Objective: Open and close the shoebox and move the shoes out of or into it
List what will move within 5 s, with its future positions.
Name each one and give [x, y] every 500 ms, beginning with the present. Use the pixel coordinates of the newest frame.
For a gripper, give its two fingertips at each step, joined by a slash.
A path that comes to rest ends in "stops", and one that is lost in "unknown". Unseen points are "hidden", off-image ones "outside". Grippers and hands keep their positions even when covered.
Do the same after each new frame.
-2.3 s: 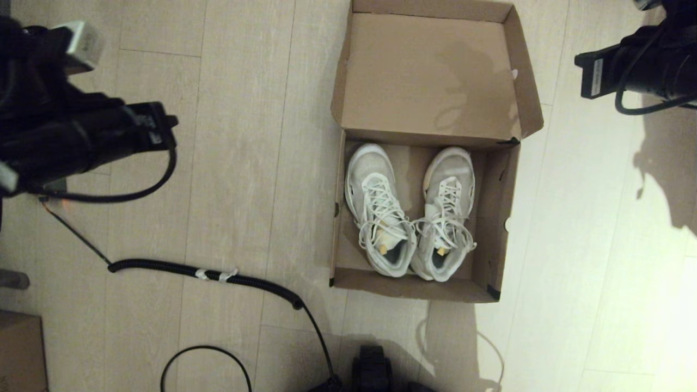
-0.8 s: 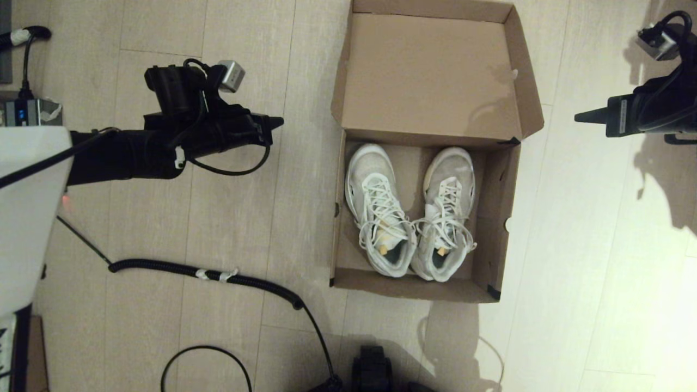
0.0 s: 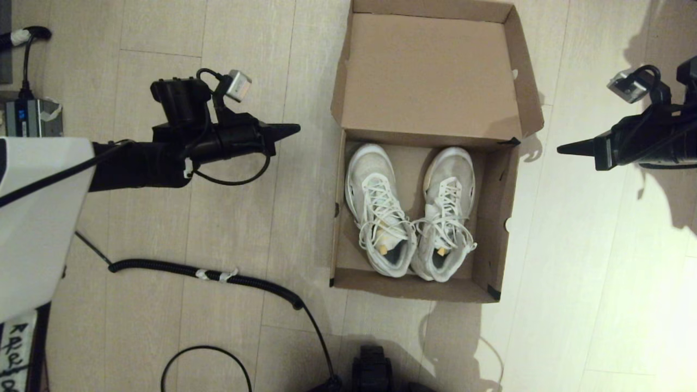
brown cardboard shoebox: [428, 149] [428, 149] [428, 149] [428, 149] [428, 149] [429, 149] [434, 151] [440, 153] stops
robot's left gripper: [293, 131]/[293, 132] [319, 134]/[320, 134] [329, 137]/[330, 138] [333, 139]/[334, 140] [335, 144]/[336, 145] [338, 143]/[339, 143] [346, 143]/[347, 144] [353, 151]/[354, 152] [350, 150]/[351, 150] [344, 143]/[344, 144] [342, 149]/[343, 149]
robot's right gripper: [561, 149]/[562, 148] [545, 158]/[546, 158] [530, 165]/[530, 164] [521, 158]/[521, 157] [526, 127]/[527, 126] [514, 116]/[515, 115] [510, 116]/[512, 116] [508, 151]/[509, 151] [513, 147]/[514, 147] [560, 151]/[561, 150] [555, 180]/[556, 179]

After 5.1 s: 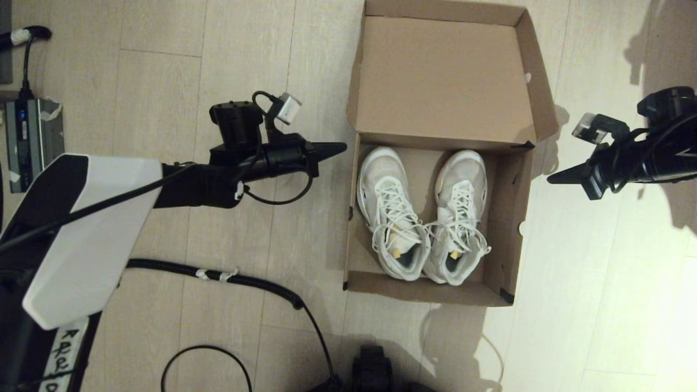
brown cardboard shoebox: [442, 154] [442, 154] [442, 154] [444, 154] [450, 157] [453, 157] [449, 170] [445, 169] [440, 168] stops
white sneaker: [392, 213] [392, 213] [392, 213] [393, 214] [396, 217] [399, 219] [389, 227] [390, 229] stops
white sneaker: [457, 219] [457, 219] [457, 219] [458, 220] [461, 225] [463, 227] [451, 242] [453, 239] [455, 236] stops
robot's left gripper: [341, 150]/[342, 150] [342, 150]/[342, 150] [348, 150]/[348, 151] [349, 153]/[349, 154] [363, 153]/[364, 154] [364, 155]/[365, 155] [364, 165]/[365, 165] [360, 193]/[361, 194] [353, 186]/[353, 186] [357, 196]/[357, 197] [348, 184]/[348, 185]
robot's right gripper: [550, 180]/[550, 179] [544, 169]/[544, 168] [544, 158]/[544, 157] [527, 152]/[528, 151] [515, 152]/[515, 151] [504, 154]/[504, 153] [497, 183]/[497, 182] [489, 186]/[490, 186] [488, 180]/[488, 179] [509, 139]/[510, 138] [516, 142]/[517, 141]

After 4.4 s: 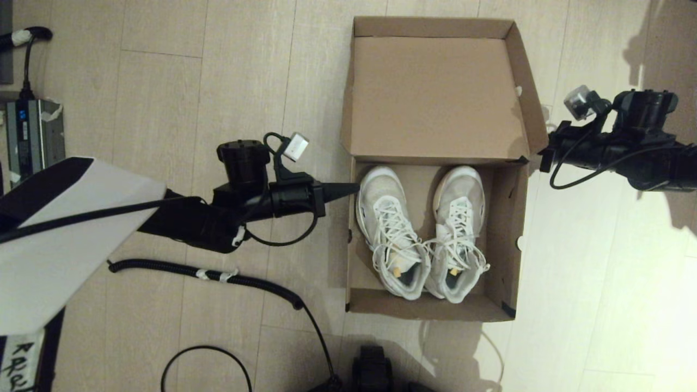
brown cardboard shoebox: [437, 168] [437, 168] [439, 162] [437, 162] [431, 157] [429, 153] [427, 148] stops
white sneaker: [391, 233] [391, 233] [388, 224] [386, 223] [381, 217] [377, 211] [372, 206] [368, 202] [369, 202] stops
white sneaker: [456, 234] [456, 234] [452, 231] [450, 231] [444, 225] [440, 220] [437, 215] stops
robot's left gripper: [355, 193]/[356, 193] [348, 190]/[349, 191] [353, 155]/[353, 155] [355, 152]/[356, 153] [344, 145]/[345, 146] [337, 135]/[338, 136] [371, 99]/[372, 99] [340, 67]/[341, 67] [292, 90]/[293, 90] [320, 129]/[321, 129] [339, 132]/[340, 133]
robot's right gripper: [507, 141]/[508, 140] [516, 142]/[517, 142] [518, 132]/[518, 131] [518, 122]/[518, 121] [517, 121]/[518, 120] [518, 117]/[518, 116] [523, 109]/[524, 108] [530, 102]/[530, 101] [521, 108]/[522, 107] [515, 118]/[516, 117] [506, 140]/[507, 139]

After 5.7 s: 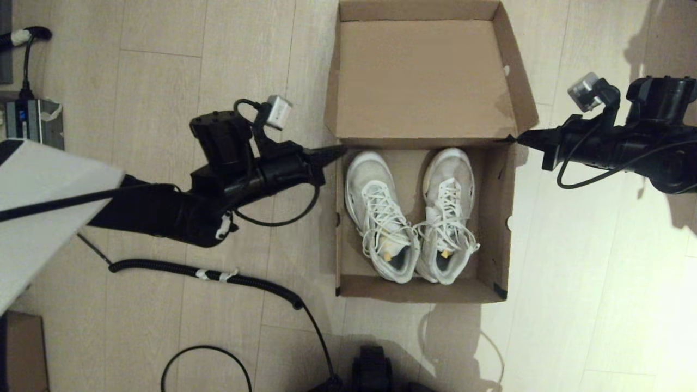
brown cardboard shoebox: [424, 149] [421, 148] [421, 148] [421, 148] [420, 147] [414, 146] [409, 145] [412, 141] [417, 134] [421, 125] [419, 131]
white sneaker: [380, 217] [380, 217] [380, 217] [380, 217] [379, 217] [377, 217] [376, 218] [377, 215] [379, 208] stops
white sneaker: [449, 217] [448, 216] [448, 216] [447, 215] [447, 215] [444, 212] [442, 209] [444, 206] [447, 199] [450, 191] [448, 196]
robot's left gripper: [340, 154]/[341, 154] [320, 119]/[321, 120] [300, 96]/[301, 97] [314, 127]/[315, 127] [328, 130]/[329, 131] [328, 136]/[329, 136] [330, 137]/[331, 137] [330, 136]/[331, 136] [332, 130]/[332, 130] [335, 123]/[336, 123] [333, 113]/[334, 114]
robot's right gripper: [510, 136]/[511, 135] [516, 129]/[517, 129] [519, 127]/[520, 126] [513, 118]/[514, 117] [508, 117]/[509, 117] [502, 113]/[502, 112] [497, 121]/[498, 120] [489, 118]/[490, 117] [484, 112]/[484, 112] [495, 92]/[496, 92] [500, 87]/[501, 86]

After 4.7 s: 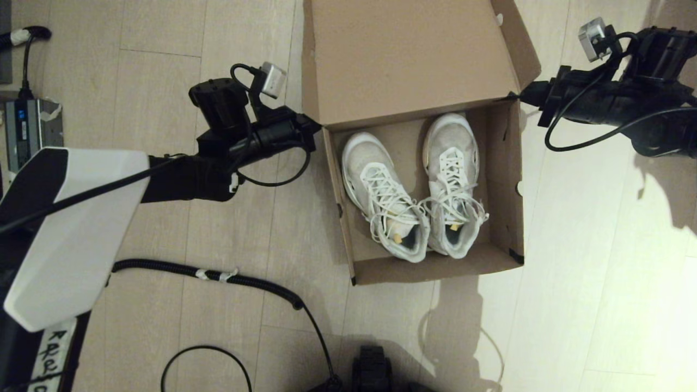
brown cardboard shoebox: [423, 120] [415, 141] [427, 160] [443, 172] [431, 171] [421, 189] [418, 193] [415, 195] [415, 194] [415, 194] [416, 186]
white sneaker: [382, 197] [377, 213] [386, 231] [402, 244] [393, 240] [378, 253] [374, 256] stops
white sneaker: [452, 186] [445, 205] [452, 225] [469, 239] [458, 233] [442, 253] [439, 257] stops
robot's left gripper: [334, 118]/[335, 118] [337, 126]/[338, 127] [354, 148]/[355, 148] [365, 164]/[365, 165] [346, 157]/[347, 158] [341, 162]/[342, 163] [340, 171]/[341, 172] [327, 182]/[328, 183] [321, 172]/[322, 172] [326, 145]/[327, 146] [334, 143]/[335, 143]
robot's right gripper: [499, 87]/[499, 86] [489, 111]/[489, 110] [487, 137]/[488, 136] [506, 147]/[506, 146] [509, 150]/[509, 149] [499, 179]/[499, 178] [505, 179]/[505, 179] [507, 173]/[508, 173] [508, 167]/[508, 166] [503, 151]/[504, 150] [497, 134]/[497, 134]

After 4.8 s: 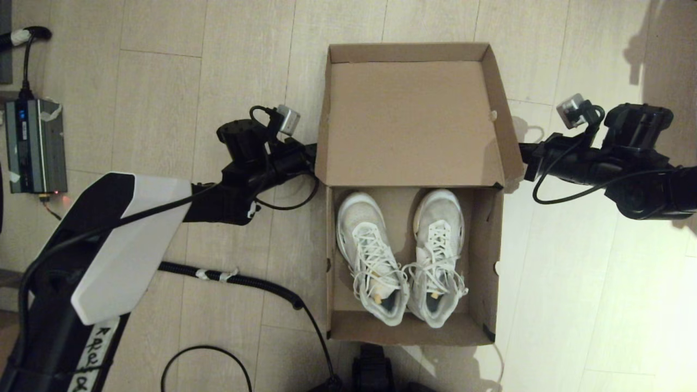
brown cardboard shoebox: [415, 194] [417, 174] [425, 151] [440, 134] [448, 128] [464, 134] [474, 142] [469, 206] [456, 239] [440, 247] [425, 255]
white sneaker: [371, 259] [372, 255] [373, 251] [376, 246] [378, 242] [379, 239] [380, 238] [380, 238] hidden hidden hidden
white sneaker: [437, 259] [438, 254] [439, 250] [440, 248] [442, 245] [444, 247] [444, 247] [444, 247] hidden hidden hidden
robot's left gripper: [333, 148]/[333, 148] [332, 133]/[334, 134] [335, 111]/[336, 112] [347, 78]/[348, 78] [341, 72]/[343, 72] [354, 79]/[355, 79] [362, 72]/[363, 72] [362, 105]/[363, 106] [330, 231]/[331, 233] [259, 351]/[259, 355] [282, 261]/[283, 265]
robot's right gripper: [497, 146]/[497, 145] [497, 122]/[498, 121] [513, 98]/[513, 98] [537, 74]/[539, 74] [590, 54]/[591, 53] [622, 44]/[624, 44] [668, 27]/[670, 27] [673, 21]/[674, 21] [673, 15]/[675, 15] [676, 10]/[678, 10] [678, 10]/[679, 10]

